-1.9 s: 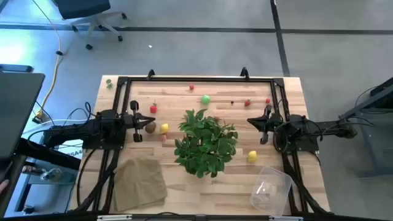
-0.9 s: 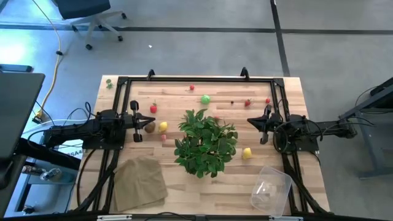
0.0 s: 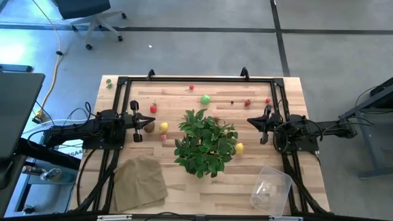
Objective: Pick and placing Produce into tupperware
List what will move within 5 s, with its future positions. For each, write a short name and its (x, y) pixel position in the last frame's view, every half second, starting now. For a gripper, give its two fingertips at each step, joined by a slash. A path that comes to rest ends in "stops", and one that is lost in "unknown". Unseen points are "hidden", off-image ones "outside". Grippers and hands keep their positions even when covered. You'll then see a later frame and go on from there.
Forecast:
yellow lemon: (239, 148) (236, 147) (234, 147) (234, 147) (237, 147) (242, 150) (247, 153) (251, 155) (250, 155) (246, 152) (242, 149)
robot's left gripper: (156, 120)/(156, 120) (156, 119)/(156, 119) (154, 117)/(154, 117) (149, 110)/(149, 110) (141, 118)/(141, 118) (148, 123)/(148, 123) (155, 142)/(155, 142) (163, 163)/(163, 163) (179, 182)/(179, 182) (187, 180)/(187, 180) (190, 181)/(190, 181)
robot's right gripper: (247, 120)/(247, 120) (247, 120)/(247, 120) (247, 120)/(247, 120) (253, 113)/(253, 113) (258, 114)/(258, 114) (262, 114)/(262, 114) (258, 119)/(258, 119) (259, 120)/(259, 120) (259, 122)/(259, 122) (257, 124)/(257, 124) (257, 121)/(257, 121)

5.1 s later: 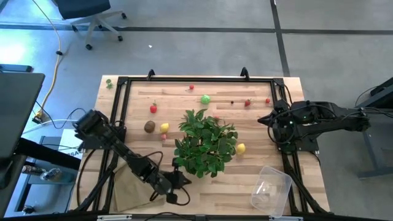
potted plant: (206, 143) (207, 143) (207, 138) (208, 132) (206, 120) (206, 107) (210, 94) (211, 85) (212, 78) (212, 75) (212, 74)
yellow lemon: (241, 149) (238, 147) (236, 146) (236, 146) (238, 147) (239, 149) (241, 149) (243, 149) (243, 150) (245, 152) (248, 153)
robot's left gripper: (193, 181)/(193, 181) (208, 181)/(208, 181) (206, 173)/(206, 173) (207, 160)/(207, 160) (207, 148)/(207, 148) (206, 138)/(206, 138) (206, 129)/(206, 129) (209, 121)/(209, 121) (216, 106)/(216, 106) (215, 111)/(215, 111) (205, 116)/(205, 116)
robot's right gripper: (257, 121)/(257, 121) (258, 123)/(258, 123) (258, 123)/(258, 123) (256, 126)/(256, 126) (255, 128)/(255, 128) stops

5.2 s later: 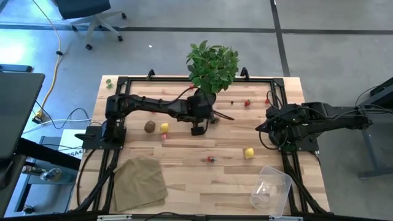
potted plant: (212, 74) (212, 74) (212, 74) (212, 74) (217, 74) (226, 74) (235, 72) (234, 72) (234, 72) (237, 71) (238, 70)
robot's left gripper: (200, 115)/(200, 115) (187, 114)/(187, 114) (185, 108)/(185, 108) (187, 99)/(187, 99) (196, 100)/(196, 100) (206, 101)/(206, 101) (210, 97)/(210, 97) (208, 104)/(208, 104) (213, 104)/(213, 104) (217, 102)/(217, 102) (216, 95)/(216, 95)

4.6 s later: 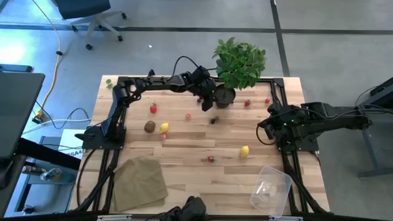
clear plastic container: (271, 190) (271, 190) (271, 190) (271, 190) (271, 190) (271, 190) (271, 190) (271, 190) (271, 190) (270, 190) (257, 181)
robot's left gripper: (218, 101)/(218, 101) (216, 94)/(216, 94) (218, 94)/(218, 94) (207, 91)/(207, 91) (193, 93)/(193, 93) (181, 104)/(181, 104) (181, 119)/(181, 119) (180, 120)/(180, 120) (180, 120)/(180, 120) (175, 125)/(175, 125) (166, 127)/(166, 127)
robot's right gripper: (257, 125)/(257, 125) (257, 125)/(257, 125) (257, 125)/(257, 125) (257, 125)/(257, 125) (254, 125)/(254, 125) (256, 134)/(256, 134) (266, 138)/(266, 138) (270, 176)/(270, 176) (264, 190)/(264, 190) (257, 184)/(257, 184) (242, 169)/(242, 169)

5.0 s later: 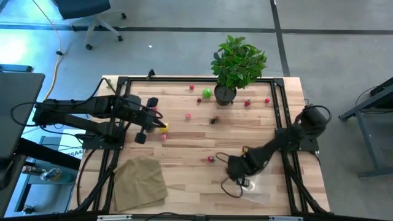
clear plastic container: (257, 181) (242, 164) (230, 151) (222, 147) (215, 145) (213, 143) (212, 142) (209, 142) (207, 140) stops
yellow lemon: (246, 151) hidden (266, 145) (264, 154) (262, 165) (254, 162) (248, 151) (255, 140) (267, 136) (264, 133) (257, 131)
red strawberry: (211, 160) (211, 160) (209, 159) (205, 159) (201, 158) hidden hidden (193, 160) stops
robot's right gripper: (242, 169)/(242, 169) (231, 152)/(231, 152) (218, 136)/(218, 136) (208, 136)/(208, 136) (196, 135)/(196, 135) (214, 144)/(214, 144) (203, 159)/(203, 159) (197, 142)/(197, 142) (198, 128)/(198, 128) (201, 128)/(201, 128) (207, 145)/(207, 145)

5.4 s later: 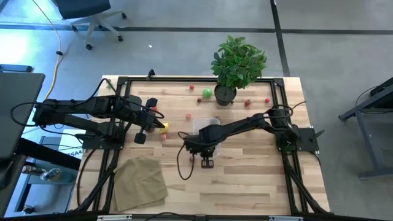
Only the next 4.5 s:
yellow lemon: hidden (247, 118) (241, 110) hidden (237, 98) stops
robot's right gripper: (204, 156)/(204, 156) (204, 156)/(204, 156) (205, 142)/(205, 142) (213, 125)/(213, 125) (240, 122)/(240, 122) (252, 112)/(255, 110) (254, 106)/(259, 105) (248, 105)/(253, 105) (245, 106)/(250, 107) (245, 109)/(250, 110)

